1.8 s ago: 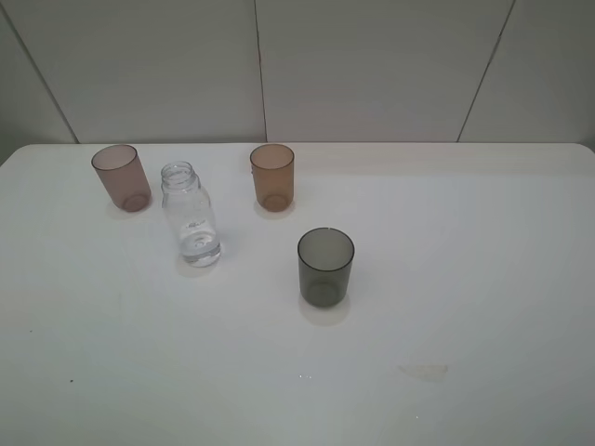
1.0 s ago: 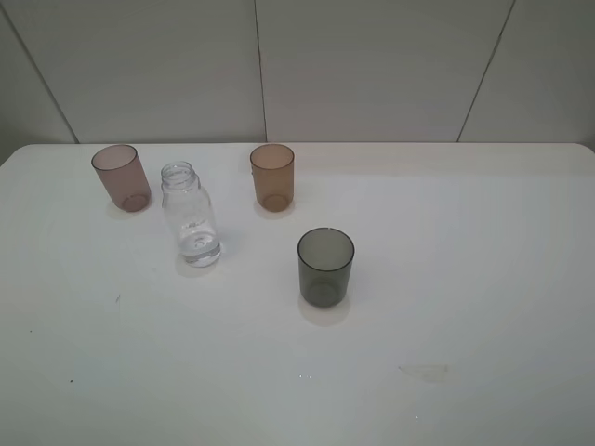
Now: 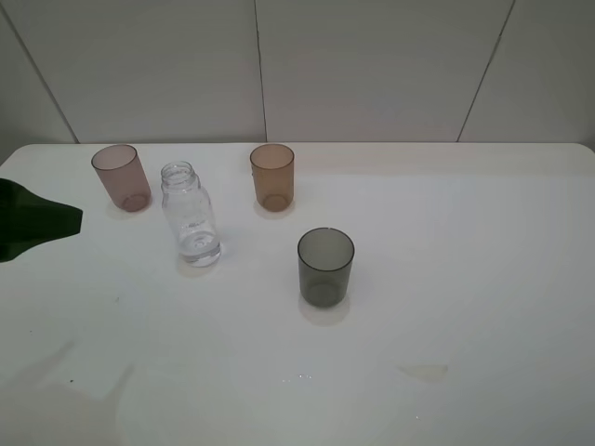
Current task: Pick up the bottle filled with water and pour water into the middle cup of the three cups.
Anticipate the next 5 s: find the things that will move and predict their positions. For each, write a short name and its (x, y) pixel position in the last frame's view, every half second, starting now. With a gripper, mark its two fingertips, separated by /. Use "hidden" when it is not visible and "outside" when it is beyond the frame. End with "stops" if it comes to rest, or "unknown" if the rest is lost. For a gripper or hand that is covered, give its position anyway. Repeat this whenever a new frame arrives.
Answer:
clear plastic bottle: (191, 215) (191, 215) (191, 215) (191, 215) (191, 215) (191, 215) (190, 213) (189, 212) (187, 194) (206, 164) (215, 148)
black robot gripper: (81, 221)/(13, 199) (153, 244)/(91, 227) (185, 230)/(127, 216) (198, 243)/(143, 226) (218, 226)/(163, 210) (226, 237)/(171, 221) (223, 227)/(176, 215) (221, 223)/(177, 213) (218, 207)/(175, 198) (233, 180)/(190, 167) (235, 162)/(201, 143)

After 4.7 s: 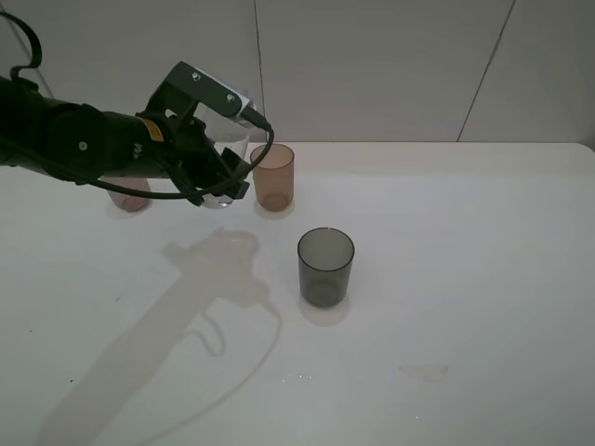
clear plastic bottle: (223, 151) (209, 144) (201, 139) (202, 136) (204, 133) (206, 125) (207, 118) (208, 115) (210, 110) (211, 107) (213, 105)
black robot gripper: (246, 168)/(205, 151) (225, 158)/(198, 136) (213, 151)/(195, 124) (212, 151)/(198, 119) (212, 151)/(201, 114) (210, 144)/(209, 94) (210, 137)/(218, 77) (211, 135)/(222, 75) (213, 132)/(229, 74) (213, 129)/(232, 73) (213, 128)/(235, 72)

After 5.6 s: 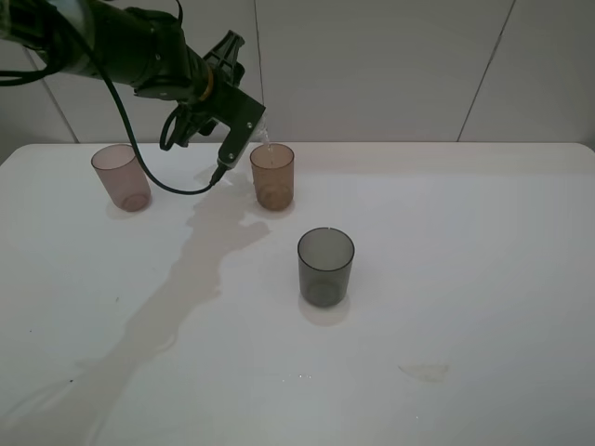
clear plastic bottle: (215, 101) (214, 98) (214, 95) (217, 93) (219, 91) (223, 88) (228, 86) (232, 84) (234, 79) (247, 73) (233, 140)
black robot gripper: (214, 125)/(239, 72) (211, 123)/(237, 70) (209, 120)/(240, 69) (210, 118)/(244, 68) (210, 116)/(245, 67) (213, 113)/(250, 66) (217, 110)/(256, 65) (222, 109)/(261, 64) (228, 108)/(259, 57) (256, 93)/(238, 54) (257, 164)/(221, 136)

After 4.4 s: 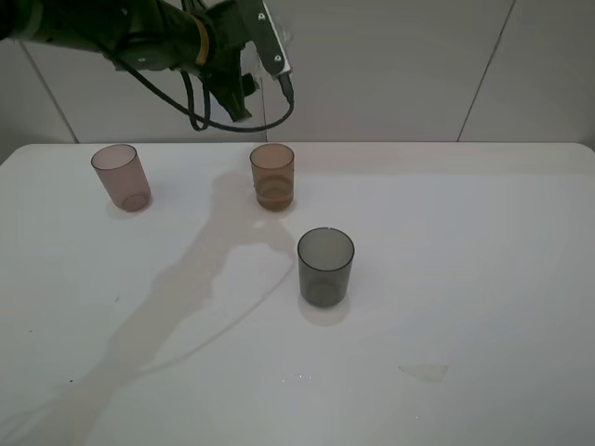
clear plastic bottle: (248, 65) (235, 132) (214, 176) (203, 200) (198, 209) stops
black robot gripper: (256, 85)/(240, 45) (257, 156)/(223, 126) (242, 193)/(198, 174) (231, 214)/(186, 199) (229, 217)/(183, 203) (234, 214)/(175, 197) (223, 164)/(162, 147) (137, 102)/(62, 82) outside outside outside

